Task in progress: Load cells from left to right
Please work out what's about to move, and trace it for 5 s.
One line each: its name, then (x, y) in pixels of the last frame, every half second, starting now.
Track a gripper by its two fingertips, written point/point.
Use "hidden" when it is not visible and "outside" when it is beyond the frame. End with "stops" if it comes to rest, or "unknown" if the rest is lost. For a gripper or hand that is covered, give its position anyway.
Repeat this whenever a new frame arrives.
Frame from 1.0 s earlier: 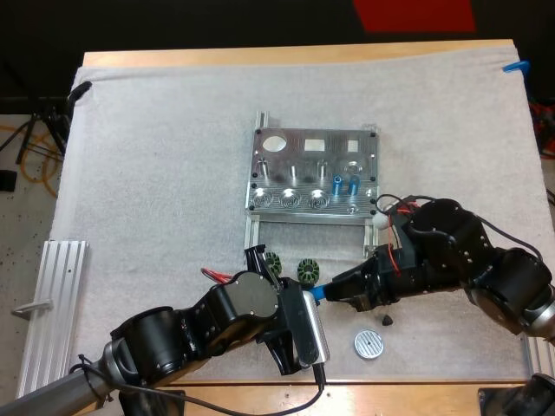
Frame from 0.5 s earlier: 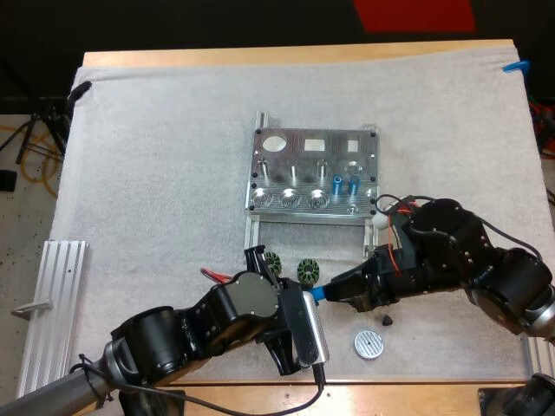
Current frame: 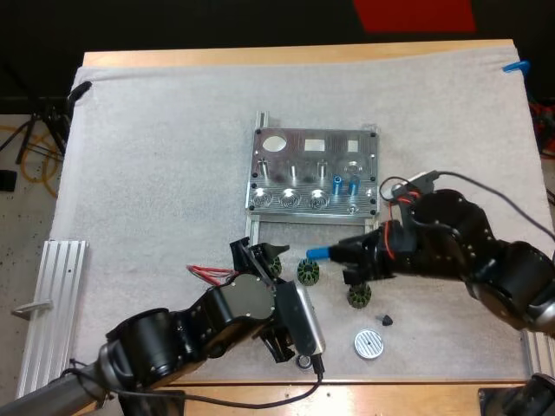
blue cylindrical battery cell: (322, 253) hidden hidden hidden hidden hidden hidden hidden hidden hidden (370, 186)
robot's left gripper: (289, 251)/(320, 306) (245, 232)/(290, 278) (243, 232)/(286, 277) (245, 233)/(288, 279) (245, 233)/(288, 279) (245, 233)/(288, 279) (245, 233)/(288, 279) (245, 233)/(288, 279) (245, 233)/(288, 279) (244, 233)/(287, 278) (216, 170)/(269, 202)
robot's right gripper: (332, 249)/(339, 240) (343, 191)/(353, 184) (365, 174)/(375, 166) (364, 179)/(373, 171) (366, 179)/(376, 171) (365, 183)/(374, 175) (369, 184)/(379, 177) (370, 179)/(380, 172) (370, 183)/(379, 176) (364, 178)/(401, 153) (368, 123)/(412, 93)

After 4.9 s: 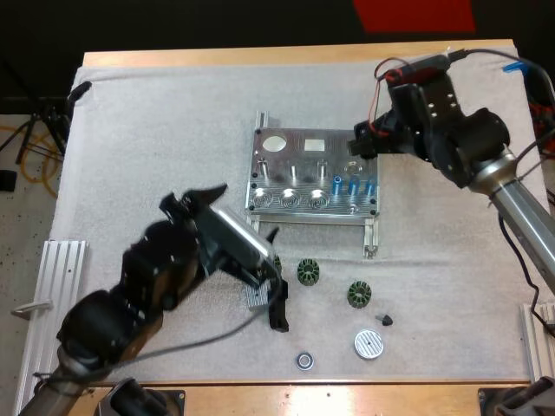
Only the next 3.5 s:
robot's left gripper: (229, 188)/(281, 223) (142, 143)/(201, 160) (120, 153)/(180, 167) (132, 226)/(192, 255) (112, 314)/(172, 337) (115, 314)/(173, 332) (130, 296)/(186, 312) (130, 296)/(186, 312)
robot's right gripper: (363, 133)/(406, 103) (442, 90)/(495, 69) (517, 133)/outside (542, 211)/outside outside (530, 300)/outside (506, 291)/outside (505, 291)/outside

